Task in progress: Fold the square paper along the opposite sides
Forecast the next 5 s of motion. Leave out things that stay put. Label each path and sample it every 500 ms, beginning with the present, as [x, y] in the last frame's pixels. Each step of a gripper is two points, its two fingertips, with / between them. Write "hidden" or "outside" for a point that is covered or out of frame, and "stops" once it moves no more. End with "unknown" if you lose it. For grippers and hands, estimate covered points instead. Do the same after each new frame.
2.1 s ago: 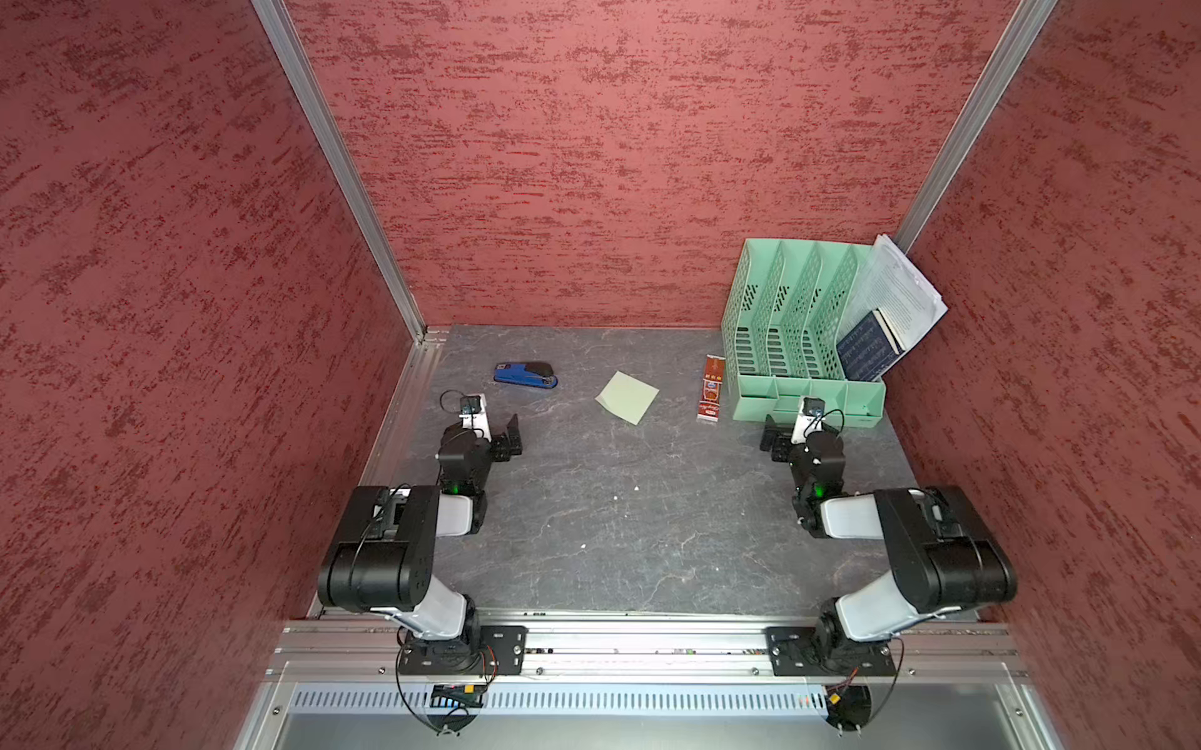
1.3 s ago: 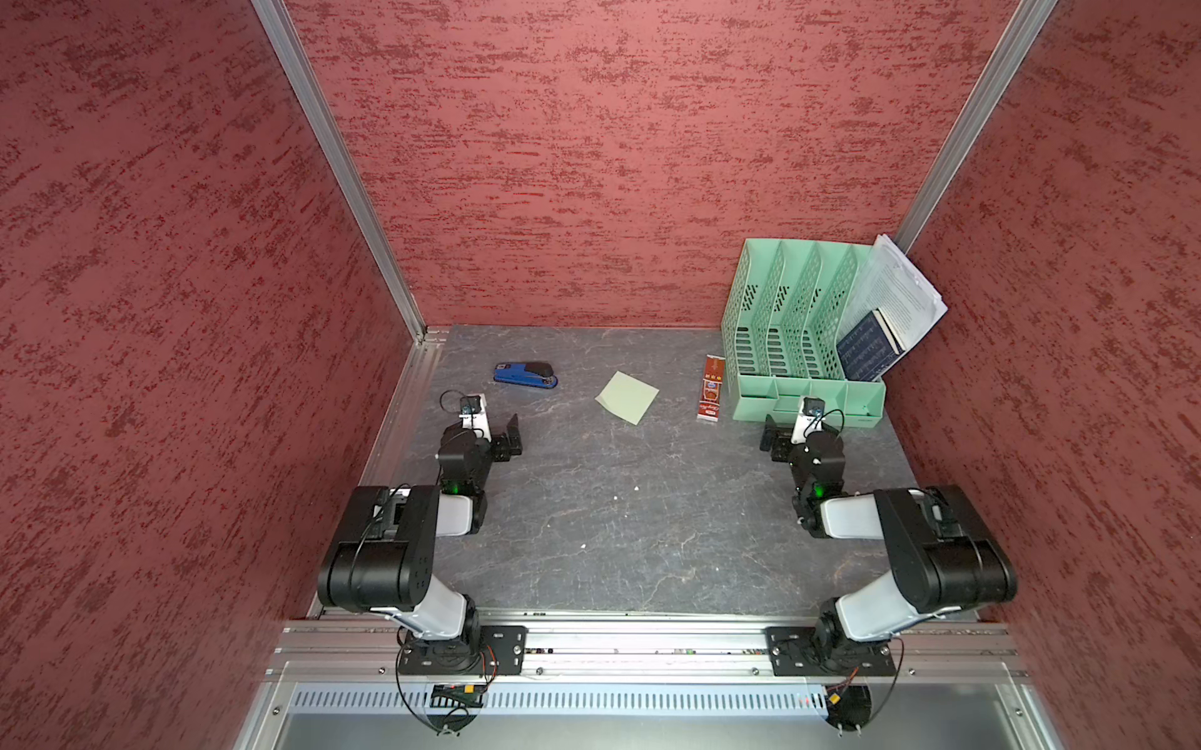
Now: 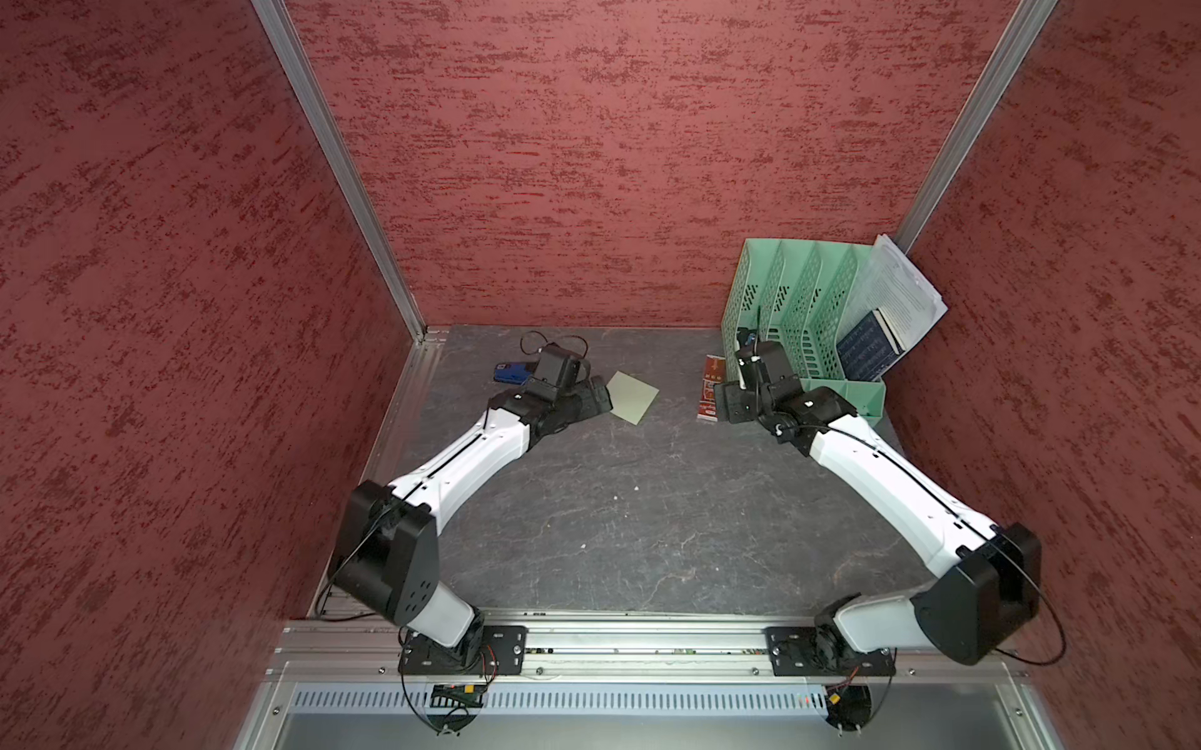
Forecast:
light green square paper: [627, 396] [627, 396] [627, 396] [629, 395] [634, 393] [635, 387] [656, 365] [667, 390] [675, 386] stops
robot's left gripper: [564, 405]/[606, 391] [588, 420]/[616, 398] [601, 413]/[619, 395] [604, 404]/[618, 390] [609, 399]/[609, 399] [619, 359]/[619, 359] [635, 350]/[635, 350] [629, 370]/[629, 370] [638, 364]/[638, 364] [638, 364]/[638, 364] [631, 353]/[643, 401]
robot's right gripper: [722, 392]/[765, 386] [712, 424]/[754, 415] [704, 423]/[744, 412] [702, 426]/[741, 415] [702, 425]/[740, 414] [696, 415]/[732, 400] [689, 421]/[711, 385] [695, 424]/[709, 381] [694, 410]/[695, 392] [699, 399]/[699, 398] [700, 394]/[700, 393]

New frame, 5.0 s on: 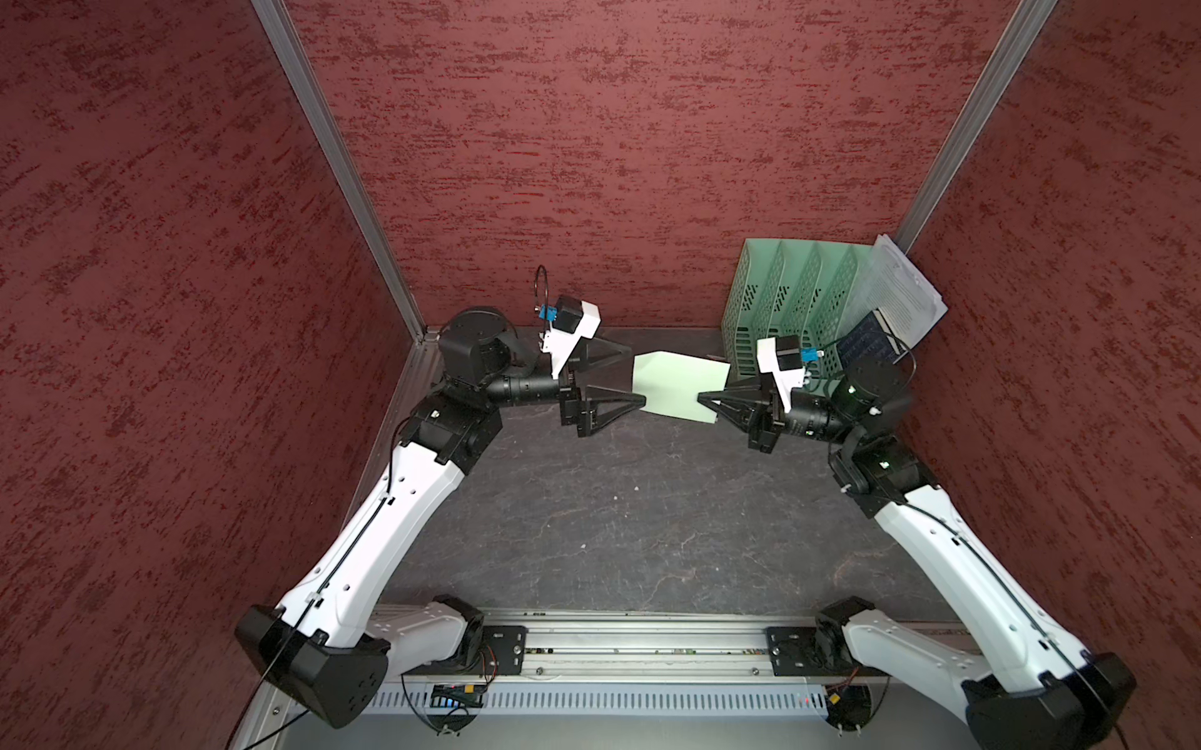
robot's left gripper: [631, 352]/[643, 400] [641, 351]/[649, 390] [645, 349]/[651, 382] [647, 353]/[653, 380] [648, 356]/[652, 377] [649, 358]/[652, 375] [639, 358]/[642, 375] [640, 358]/[643, 376] [645, 359]/[647, 377] [646, 363]/[647, 373] [647, 367]/[647, 367]

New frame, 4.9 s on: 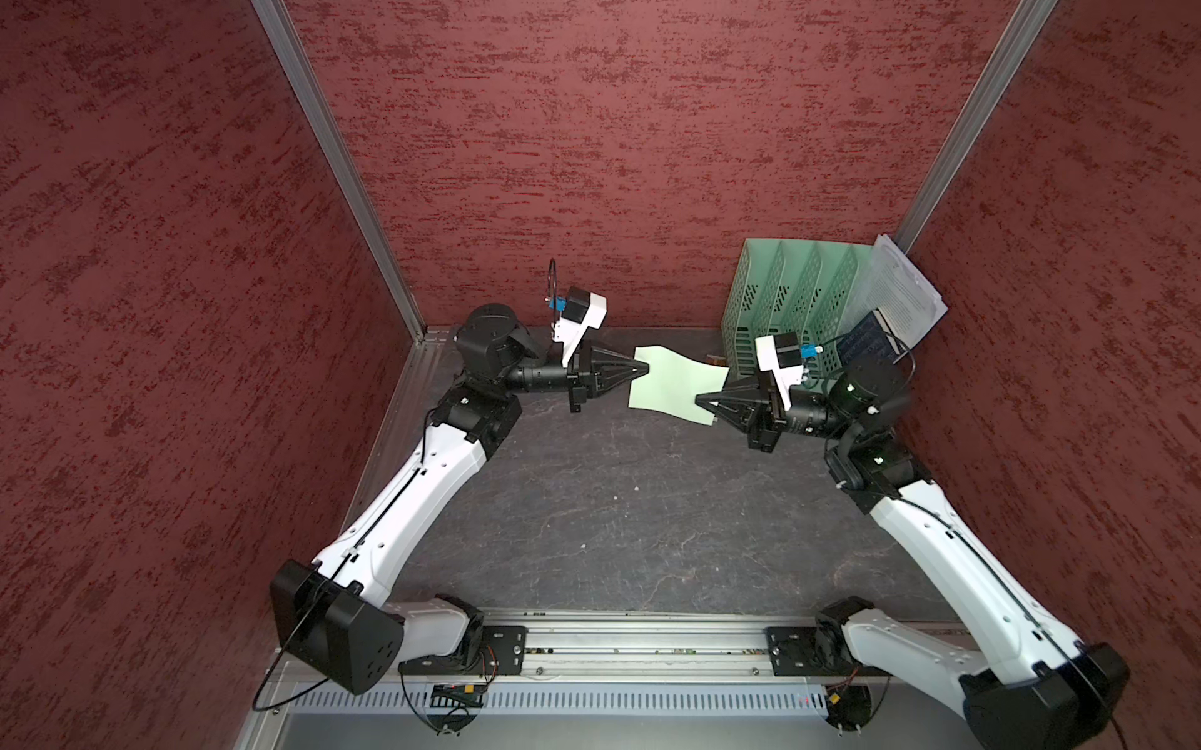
robot's left gripper: [647, 367]/[647, 367] [636, 368]/[636, 368] [627, 382]/[627, 383] [645, 377]/[645, 377] [646, 366]/[646, 367] [645, 366]/[645, 366] [646, 365]/[646, 365] [648, 366]/[649, 366] [651, 366]/[651, 366] stops
robot's right gripper: [697, 396]/[697, 395] [711, 411]/[722, 360] [727, 383]/[732, 342] [708, 398]/[703, 357] [700, 413]/[693, 371] [695, 415]/[688, 373] [687, 419]/[679, 376] [678, 418]/[669, 376] [669, 416]/[660, 376] [661, 411]/[655, 382] [656, 407]/[652, 383]

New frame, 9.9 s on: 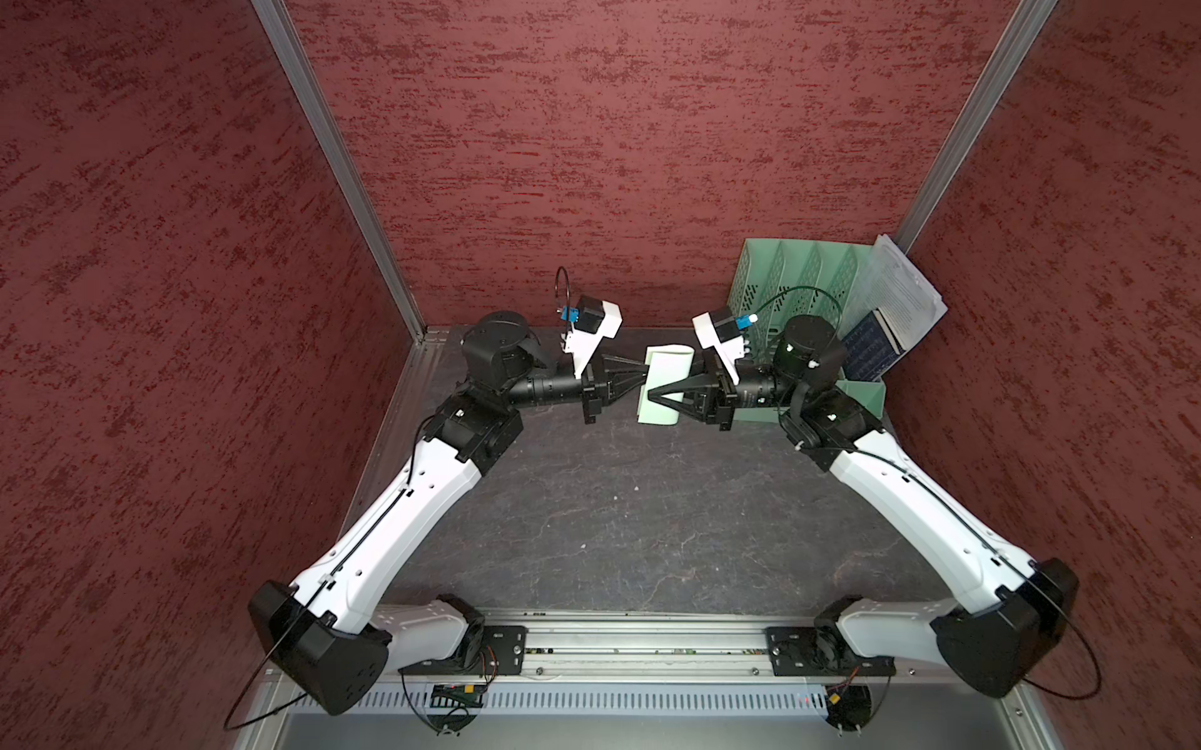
robot's left gripper: [658, 371]/[658, 371] [658, 371]/[658, 371] [658, 371]/[658, 371] [658, 370]/[658, 371] [656, 371]/[656, 372] [655, 371]/[655, 371] [655, 371]/[655, 371] [656, 371]/[656, 371] [655, 365]/[658, 375] [637, 343]/[651, 382] [604, 332]/[623, 378]

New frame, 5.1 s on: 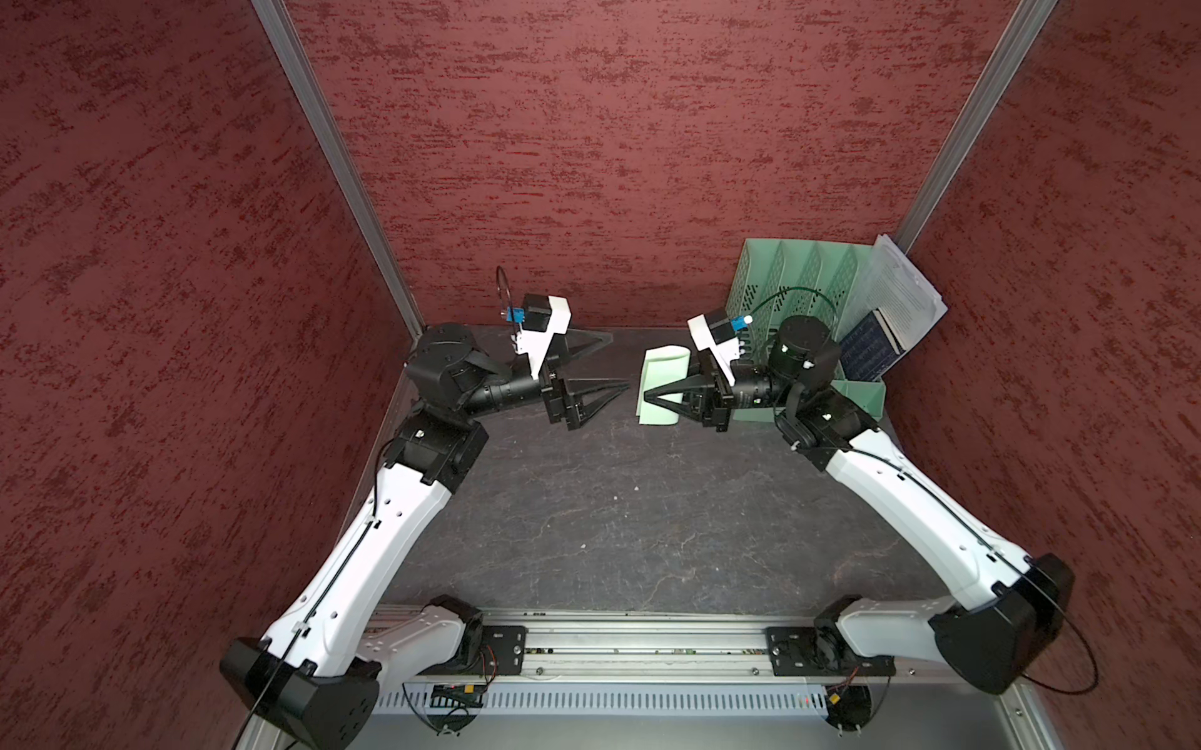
light green square paper: [662, 384] [662, 384] [662, 384] [662, 384] [662, 384] [662, 384] [662, 383] [645, 374] [640, 372] [647, 380] [655, 388]
robot's left gripper: [615, 339]/[631, 384] [648, 352]/[661, 393] [657, 362]/[663, 383] [659, 363]/[665, 385] [660, 365]/[665, 383] [664, 371]/[664, 373] [664, 371]/[664, 372] [646, 361]/[646, 361] [645, 365]/[645, 365] [645, 370]/[645, 370] [655, 377]/[655, 377]
robot's right gripper: [644, 395]/[643, 387] [644, 395]/[643, 387] [644, 394]/[643, 387] [644, 393]/[643, 387] [644, 393]/[643, 387] [644, 393]/[643, 387] [645, 403]/[641, 378] [661, 417]/[658, 379] [660, 415]/[656, 384] [674, 408]/[670, 373] [668, 401]/[665, 377]

